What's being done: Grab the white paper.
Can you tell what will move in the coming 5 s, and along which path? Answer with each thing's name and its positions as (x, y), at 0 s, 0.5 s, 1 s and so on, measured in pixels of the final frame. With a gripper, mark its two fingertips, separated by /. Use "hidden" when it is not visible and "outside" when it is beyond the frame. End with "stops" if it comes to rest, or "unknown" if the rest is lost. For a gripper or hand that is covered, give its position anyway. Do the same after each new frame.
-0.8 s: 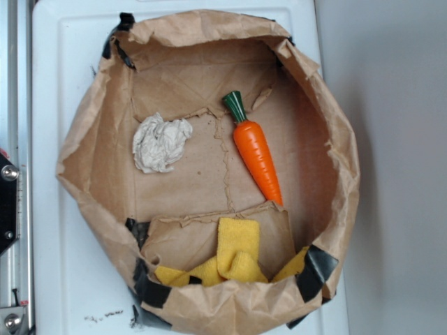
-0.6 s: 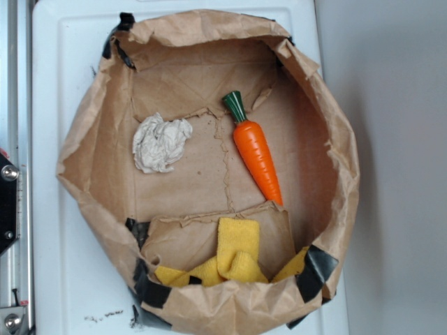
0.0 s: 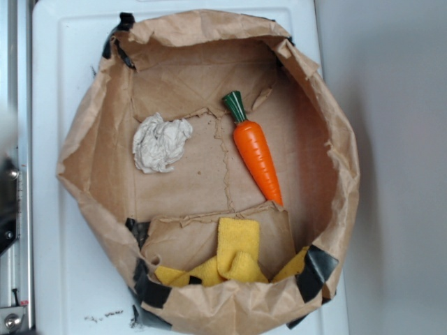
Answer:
black robot gripper: outside (115, 77)/(120, 190) (146, 67)/(147, 170) (161, 61)/(161, 161) (150, 58)/(169, 152) (176, 66)/(196, 163) (175, 80)/(192, 178) (164, 88)/(182, 182) (154, 92)/(175, 182) (145, 98)/(168, 183) (138, 104)/(161, 185)

